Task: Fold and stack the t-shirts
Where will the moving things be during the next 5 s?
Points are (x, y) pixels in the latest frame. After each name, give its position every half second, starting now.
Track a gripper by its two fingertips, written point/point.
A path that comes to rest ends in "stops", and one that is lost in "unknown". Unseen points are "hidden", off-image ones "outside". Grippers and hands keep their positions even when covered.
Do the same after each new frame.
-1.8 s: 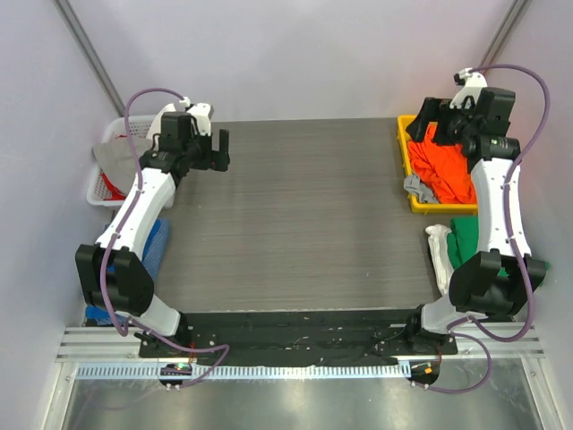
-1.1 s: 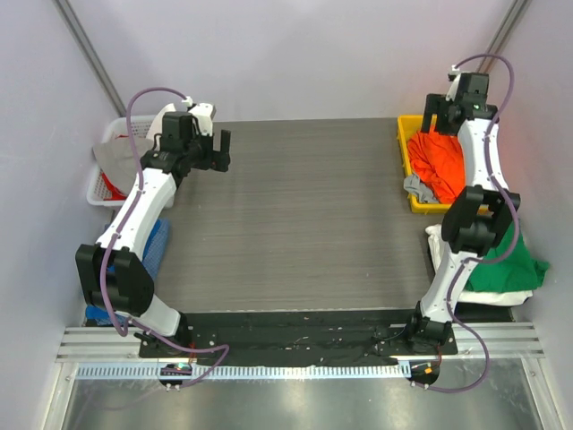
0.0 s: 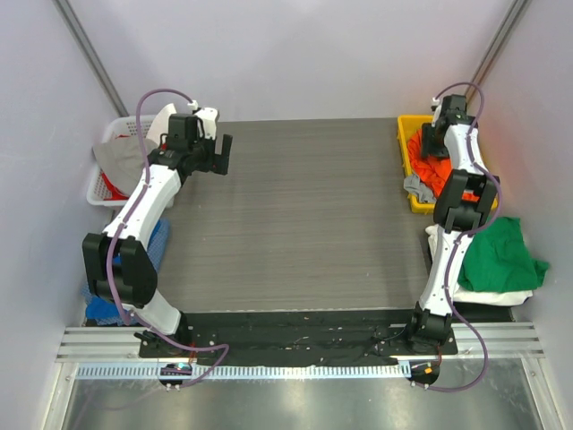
orange t-shirt: (445, 167) (445, 165) (373, 147) (327, 191) (319, 205) (329, 200) (339, 196) (339, 198) stops
robot's left gripper: (198, 158)/(228, 164) (197, 159)/(227, 165) (198, 162)/(228, 168) (197, 164)/(227, 170) (202, 165)/(231, 172) (238, 184)/(261, 196) (267, 200)/(286, 214) (270, 202)/(287, 216) (269, 208)/(283, 219) (275, 208)/(284, 215) (282, 217)/(282, 217)
robot's right gripper: (423, 158)/(436, 159) (427, 154)/(427, 154) (385, 101)/(385, 101) (345, 143)/(345, 143) (350, 161)/(350, 161) (369, 140)/(369, 140) (371, 147)/(374, 145) (361, 161)/(382, 151) (363, 163)/(384, 154) (364, 197)/(382, 188) (366, 195)/(384, 186)

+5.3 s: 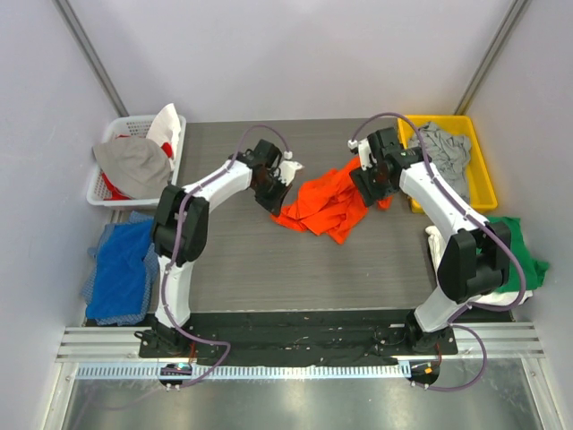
orange t-shirt: (334, 201) (314, 181) (308, 178) (306, 182) (313, 184) (311, 184) (317, 193) (321, 211) stops
robot's left gripper: (279, 214)/(279, 214) (280, 135)/(281, 135) (270, 130)/(270, 131) (248, 146)/(248, 146) (241, 175)/(241, 175) (241, 204)/(241, 204) (236, 220)/(236, 220) (230, 228)/(230, 228) (231, 223)/(231, 224) (236, 216)/(236, 216) (239, 223)/(239, 223)
robot's right gripper: (366, 204)/(382, 196) (346, 229)/(360, 220) (340, 233)/(351, 224) (348, 228)/(360, 219) (360, 173)/(379, 164) (347, 168)/(364, 161) (350, 194)/(364, 186) (359, 233)/(372, 222) (343, 175)/(360, 163) (308, 164)/(323, 154) (296, 161)/(309, 151)

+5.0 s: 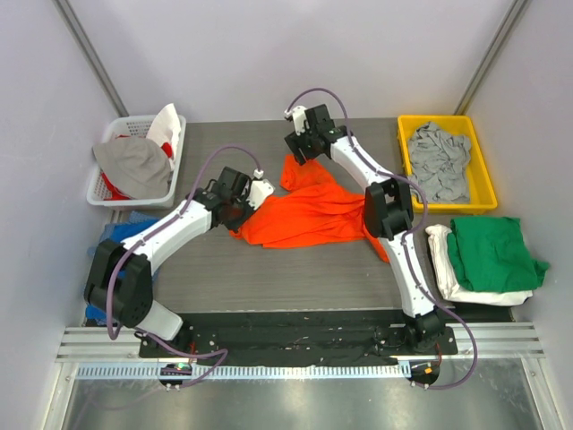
orange t-shirt: (321, 211) (321, 211) (321, 211) (321, 214) (318, 194) (306, 161) (320, 135) (314, 128) (312, 115) (315, 119) (309, 153)
robot's left gripper: (239, 223)/(239, 223) (239, 223)/(239, 224) (240, 224)/(240, 224) (236, 204)/(236, 205) (235, 150)/(235, 150) (214, 106)/(215, 106) (203, 99)/(204, 99) (183, 86)/(183, 86) (169, 59)/(170, 59) (171, 97)/(171, 97) (167, 96)/(167, 96)
robot's right gripper: (296, 160)/(310, 150) (294, 168)/(306, 158) (298, 164)/(298, 164) (321, 172)/(321, 172) (363, 124)/(363, 124) (402, 102)/(402, 102) (426, 65)/(426, 65) (446, 45)/(446, 45) (462, 20)/(462, 20) (456, 53)/(456, 53) (455, 56)/(455, 56)

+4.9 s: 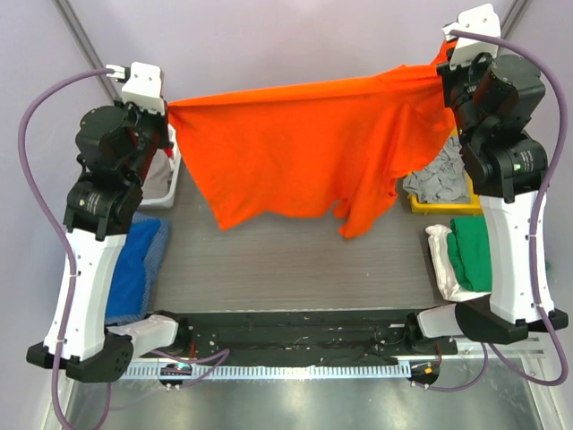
orange t-shirt: (313, 146) (310, 134) (314, 96) (316, 125) (310, 137) (308, 101) (311, 137) (310, 188) (304, 201) (302, 215) (302, 223)
robot's left gripper: (160, 106)/(161, 106) (186, 80)/(186, 80) (169, 67)/(169, 67) (157, 88)/(157, 88) (176, 77)/(177, 77) (169, 54)/(169, 54) (190, 147)/(191, 147) (189, 188)/(189, 188) (191, 223)/(191, 223) (204, 253)/(205, 254) (200, 254)/(208, 261)
robot's right gripper: (462, 62)/(462, 62) (432, 46)/(432, 46) (439, 35)/(439, 35) (466, 52)/(466, 52) (443, 48)/(443, 48) (438, 27)/(438, 27) (420, 121)/(420, 121) (411, 177)/(411, 177) (393, 222)/(393, 222) (389, 261)/(392, 257) (389, 264)/(398, 253)

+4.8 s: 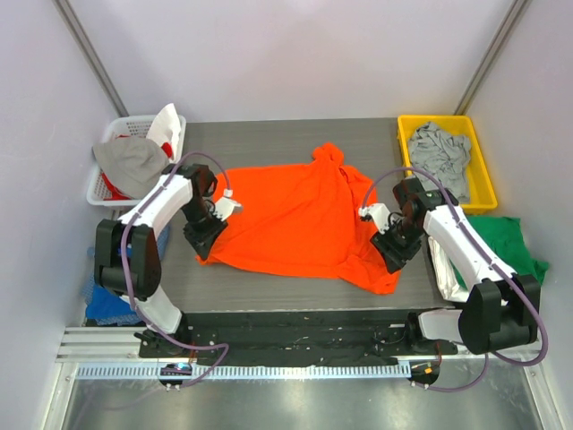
robot's left gripper: (203, 257)/(205, 259) (206, 237)/(217, 246) (222, 184)/(237, 192) (226, 181)/(241, 189) (226, 181)/(241, 189) (226, 182)/(240, 190) (225, 182)/(239, 191) (222, 187)/(236, 195) (218, 185)/(230, 194) (215, 192)/(227, 200) (212, 184)/(224, 193)
robot's right gripper: (389, 271)/(396, 263) (387, 239)/(399, 227) (369, 179)/(385, 170) (357, 168)/(372, 160) (356, 167)/(370, 160) (353, 174)/(367, 166) (350, 175)/(364, 168) (356, 172)/(369, 165) (378, 174)/(393, 167) (380, 179)/(395, 172) (380, 173)/(394, 165)

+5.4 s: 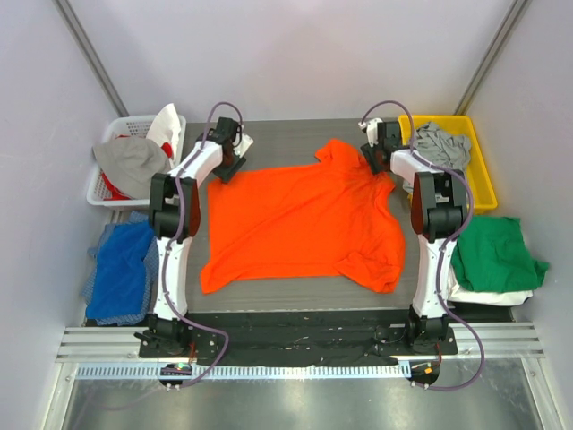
orange t-shirt: (305, 221) (306, 219) (306, 219) (305, 218) (302, 212) (299, 204) stops
robot's left gripper: (211, 172)/(223, 181) (210, 178)/(222, 186) (207, 182)/(219, 191) (210, 184)/(221, 193) (206, 168)/(217, 178) (204, 157)/(215, 167) (204, 151)/(215, 161) (204, 158)/(216, 169) (201, 165)/(216, 176) (206, 218)/(220, 228) (206, 220)/(219, 230)
robot's right gripper: (376, 168)/(391, 161) (374, 162)/(389, 155) (375, 161)/(390, 153) (376, 163)/(390, 156) (377, 164)/(391, 156) (376, 155)/(390, 147) (376, 154)/(390, 146) (377, 164)/(394, 155) (366, 176)/(385, 163) (347, 241)/(357, 230) (343, 243)/(352, 232)

